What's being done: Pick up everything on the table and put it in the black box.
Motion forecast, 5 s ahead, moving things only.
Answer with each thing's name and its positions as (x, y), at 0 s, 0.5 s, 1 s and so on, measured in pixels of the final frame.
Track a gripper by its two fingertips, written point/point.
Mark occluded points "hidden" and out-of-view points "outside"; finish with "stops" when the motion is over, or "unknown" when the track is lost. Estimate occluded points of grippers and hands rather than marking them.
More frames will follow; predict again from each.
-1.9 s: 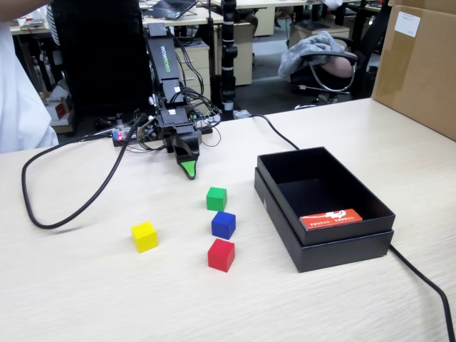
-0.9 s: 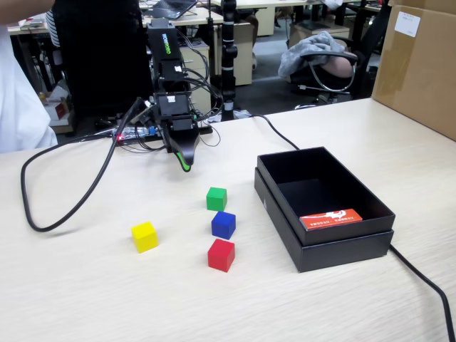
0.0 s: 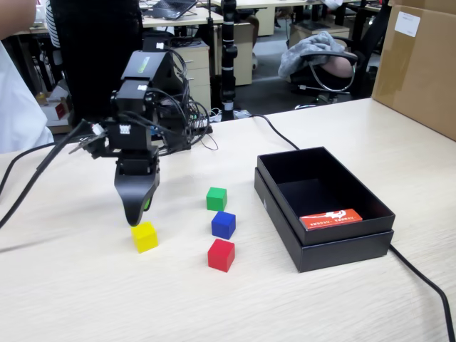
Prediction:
yellow cube: (145, 237) (145, 237) (145, 234) (185, 182) (295, 140) (302, 184) (302, 186) (302, 188) stops
black robot gripper: (145, 209)/(134, 225) (145, 233)/(133, 252) (146, 234)/(142, 247) (186, 182)/(186, 194) (289, 146)/(308, 147) (296, 187)/(313, 190) (265, 173)/(277, 175) (233, 159)/(241, 161) (208, 154)/(211, 156) (211, 182)/(212, 191) (215, 197)/(217, 210)

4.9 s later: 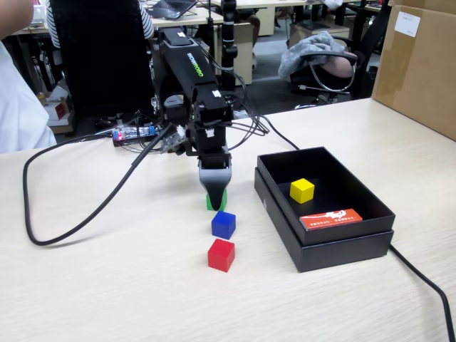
green cube: (217, 199) (217, 198) (244, 195) (271, 192) (292, 196) (291, 204) stops
black robot gripper: (215, 196)/(217, 210) (216, 199)/(218, 211) (242, 197)/(249, 206) (267, 196)/(279, 202) (287, 198)/(302, 202) (278, 163)/(297, 164) (223, 160)/(231, 156) (211, 180)/(216, 178) (215, 201)/(220, 206) (221, 217)/(226, 228) (223, 222)/(227, 233)

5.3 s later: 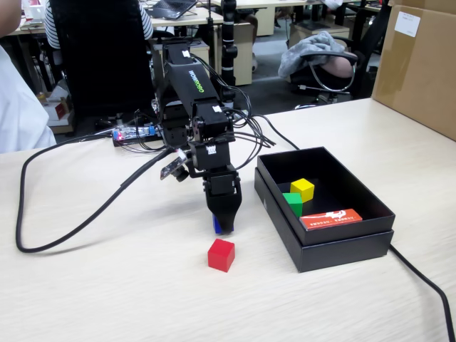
yellow cube: (302, 190) (302, 190) (302, 190) (297, 188) (289, 181) stops
blue cube: (223, 222) (258, 181) (294, 140) (311, 190) (313, 203) stops
red cube: (221, 255) (221, 255) (221, 255) (221, 255) (221, 255) (221, 255) (221, 255) (221, 255) (222, 248) (263, 181) (296, 137)
black robot gripper: (223, 223)/(227, 232) (255, 184)/(266, 189) (288, 145)/(305, 147) (306, 192)/(323, 196) (290, 162)/(313, 157) (229, 174)/(238, 171) (203, 207)/(203, 213) (216, 248)/(214, 265) (219, 249)/(219, 261) (257, 185)/(265, 191) (289, 142)/(304, 145)

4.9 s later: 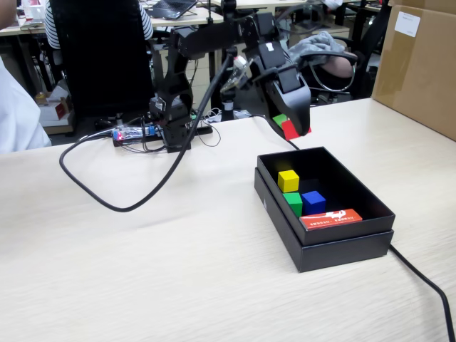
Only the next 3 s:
red cube: (296, 127) (299, 176) (302, 192) stops
black robot gripper: (288, 133)/(303, 135) (292, 178)/(309, 183) (288, 166)/(315, 164) (248, 159)/(267, 147) (200, 158)/(205, 134) (186, 173)/(190, 155) (185, 178)/(190, 156)

